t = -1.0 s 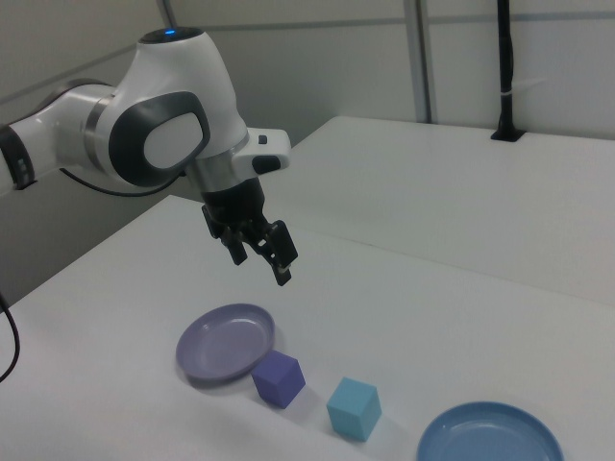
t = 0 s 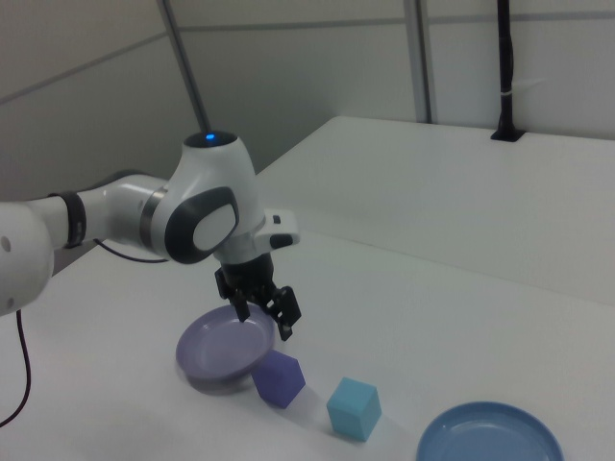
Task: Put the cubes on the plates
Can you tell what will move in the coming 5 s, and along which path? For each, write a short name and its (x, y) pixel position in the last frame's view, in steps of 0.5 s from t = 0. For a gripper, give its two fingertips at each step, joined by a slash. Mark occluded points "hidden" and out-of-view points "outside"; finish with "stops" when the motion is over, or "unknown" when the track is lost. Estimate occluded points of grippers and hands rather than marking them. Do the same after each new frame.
purple cube: (279, 378) (279, 378) (279, 378) (279, 378) (279, 378) (279, 377) (263, 360) (244, 339) (232, 327) (236, 337) (237, 340)
gripper: (286, 337)/(247, 320) (293, 373)/(257, 358) (297, 381)/(262, 367) (297, 377)/(262, 363) (289, 377)/(253, 364) (290, 388)/(264, 378) (292, 362)/(269, 353) (257, 322)/(236, 314) (244, 336)/(218, 328) (236, 320)/(207, 310) (278, 321)/(247, 303)

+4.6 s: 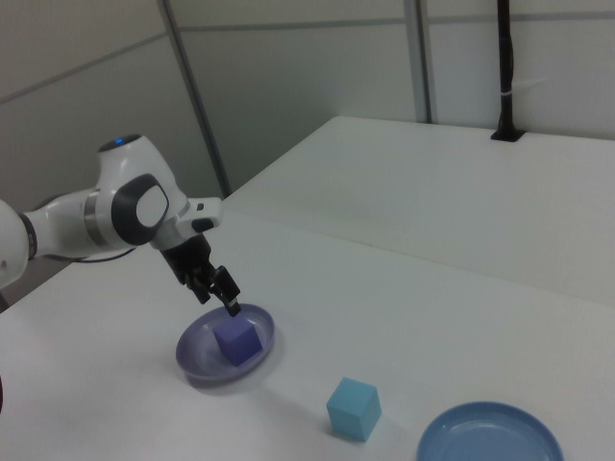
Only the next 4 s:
light blue cube: (354, 409) (354, 409) (354, 409) (357, 404) (361, 398) (397, 404) (435, 417) (455, 426) (475, 436)
gripper: (237, 312)/(209, 301) (293, 334)/(260, 315) (347, 373)/(309, 351) (372, 409)/(333, 390) (372, 417)/(346, 404) (399, 377)/(374, 362) (475, 441)/(445, 423) (500, 451)/(461, 425) (452, 384)/(406, 354)

